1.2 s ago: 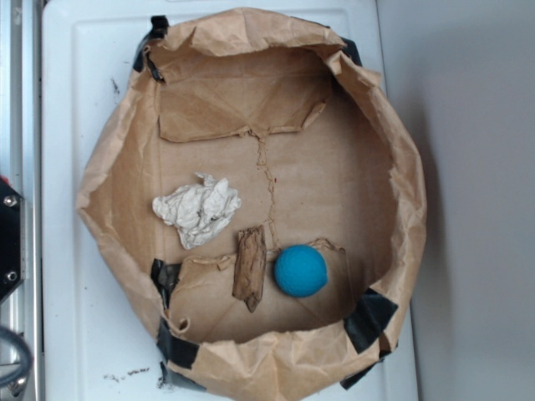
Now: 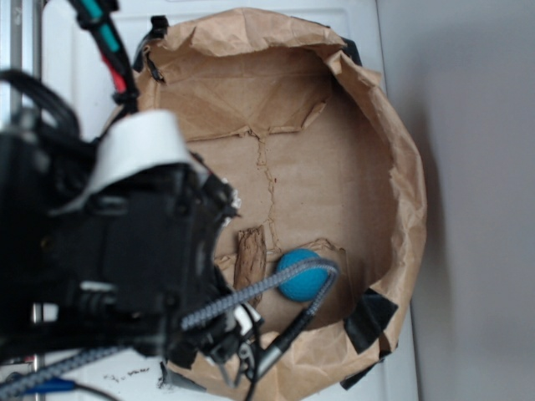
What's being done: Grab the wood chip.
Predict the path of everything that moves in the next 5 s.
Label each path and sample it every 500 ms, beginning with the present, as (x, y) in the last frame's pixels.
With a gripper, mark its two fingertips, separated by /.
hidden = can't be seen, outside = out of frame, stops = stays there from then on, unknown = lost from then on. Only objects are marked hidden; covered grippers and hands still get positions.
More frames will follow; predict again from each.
blue ball: (301, 275) (301, 275) (301, 275) (301, 275) (307, 280) (310, 284) (307, 283) (301, 277) (301, 282) (303, 300) (296, 326)
black robot gripper: (236, 314)/(159, 224) (251, 293)/(180, 206) (267, 272)/(202, 189) (269, 261)/(206, 183) (286, 286)/(228, 214) (291, 302)/(237, 232) (283, 303)/(232, 234) (275, 298)/(222, 229) (269, 297)/(214, 225) (261, 297)/(203, 223) (266, 292)/(206, 216)

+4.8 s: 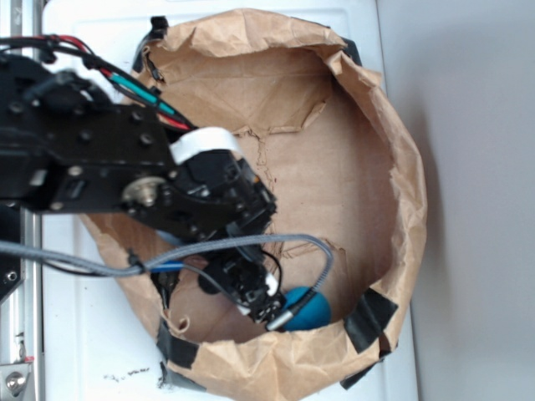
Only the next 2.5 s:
blue ball: (305, 312) (283, 342) (273, 344) (279, 338) (276, 341) (273, 346)
black robot gripper: (258, 295)/(198, 220) (275, 288)/(215, 212) (274, 285)/(224, 220) (270, 276)/(228, 232) (259, 276)/(219, 234) (249, 278)/(209, 234)

